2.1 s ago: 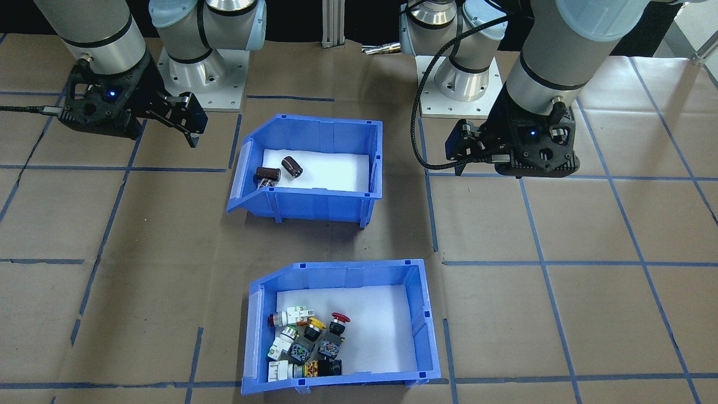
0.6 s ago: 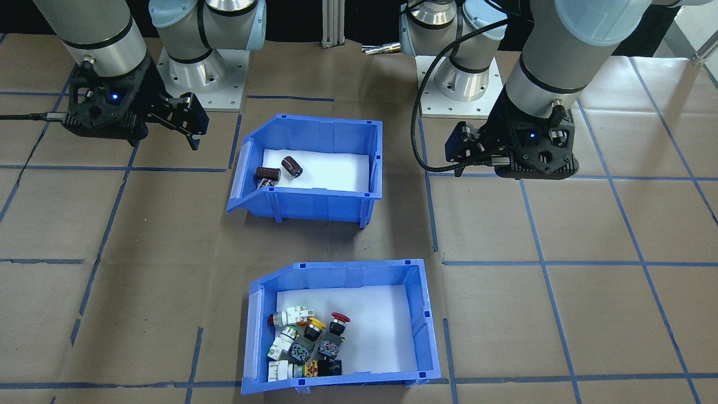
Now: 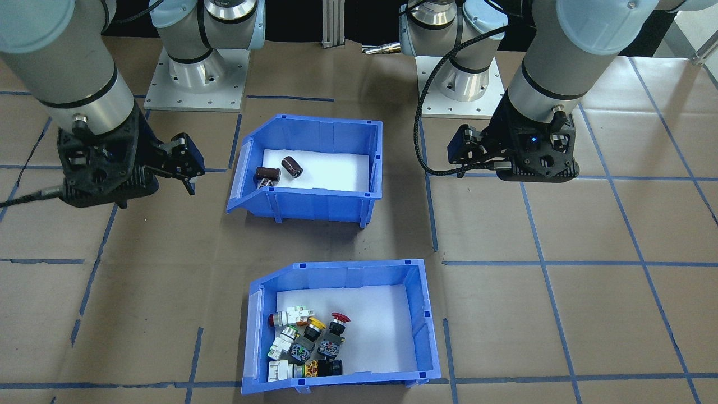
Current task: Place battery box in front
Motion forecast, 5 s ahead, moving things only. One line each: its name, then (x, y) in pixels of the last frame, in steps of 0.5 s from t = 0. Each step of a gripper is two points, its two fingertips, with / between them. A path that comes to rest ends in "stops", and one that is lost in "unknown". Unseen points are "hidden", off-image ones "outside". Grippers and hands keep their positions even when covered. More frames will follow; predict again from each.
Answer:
blue bin with dark batteries: (309, 172) (309, 172) (309, 172) (309, 172) (309, 172) (309, 172) (309, 172) (309, 172) (308, 174) (306, 177) (341, 196)
blue bin with coloured push buttons: (341, 325) (341, 325) (341, 325) (341, 325) (341, 325) (338, 328) (329, 336) (320, 344) (216, 344) (95, 341) (75, 298)
robot's left gripper: (516, 175)/(462, 173) (501, 150)/(457, 168) (446, 114)/(420, 144) (390, 87)/(376, 123) (353, 99)/(348, 135) (338, 105)/(334, 138) (333, 105)/(330, 138) (325, 117)/(325, 149) (325, 127)/(325, 147) (321, 143)/(321, 143) (333, 150)/(333, 150)
robot's right gripper: (190, 191)/(127, 205) (244, 235)/(186, 270) (319, 222)/(291, 270) (346, 220)/(341, 268) (362, 237)/(361, 283) (360, 265)/(360, 281) (357, 276)/(357, 276) (350, 286)/(350, 286) (244, 294)/(244, 294) (115, 283)/(115, 283) (57, 244)/(57, 244)

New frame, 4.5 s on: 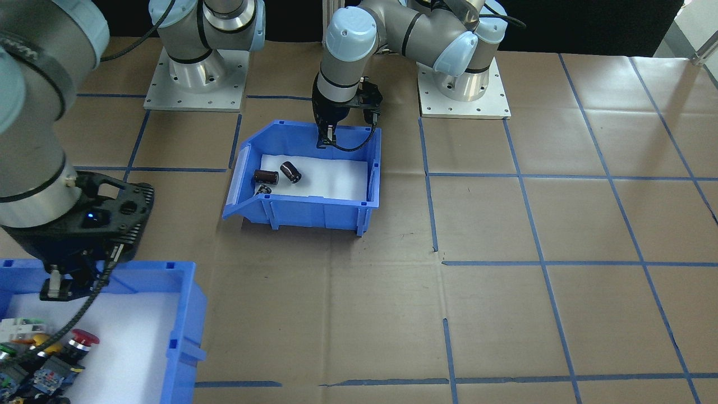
blue bin with dark batteries: (306, 177) (344, 198) (380, 221) (389, 276) (366, 304) (328, 321) (319, 325) stops
blue bin with coloured push buttons: (85, 341) (74, 294) (64, 249) (77, 231) (89, 219) (102, 210) (128, 197) (158, 184) (191, 173) (229, 165) (254, 166)
robot's left gripper: (320, 143)/(320, 143) (336, 151)/(336, 151) (384, 178)/(384, 178) (405, 229)/(405, 230) (374, 262)/(374, 263) (337, 272)/(336, 280) (332, 253)/(328, 295) (334, 247)/(330, 284) (372, 227)/(361, 265) (445, 172)/(412, 201) (511, 145)/(464, 163)
robot's right gripper: (107, 280)/(107, 280) (56, 239)/(56, 239) (85, 196)/(85, 196) (103, 178)/(103, 178) (105, 174)/(105, 174) (117, 165)/(117, 165) (142, 144)/(142, 144) (164, 138)/(164, 138) (211, 130)/(211, 130) (245, 123)/(245, 123) (281, 127)/(281, 127)

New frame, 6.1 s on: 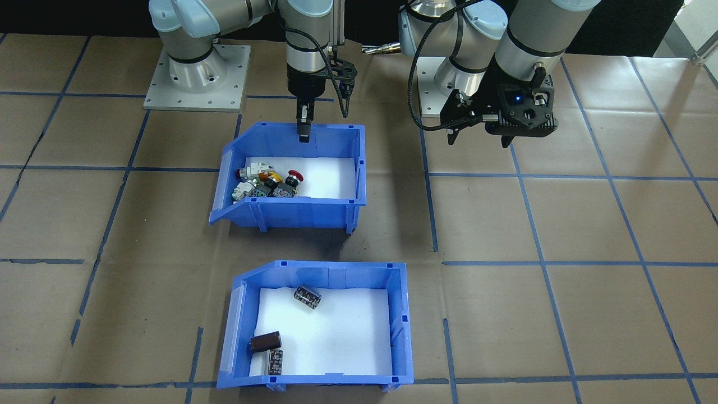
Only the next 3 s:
robot's right gripper: (307, 118)/(304, 145) (304, 115)/(299, 141) (262, 112)/(240, 137) (223, 111)/(177, 133) (199, 133)/(144, 139) (186, 155)/(131, 148) (184, 155)/(129, 147)

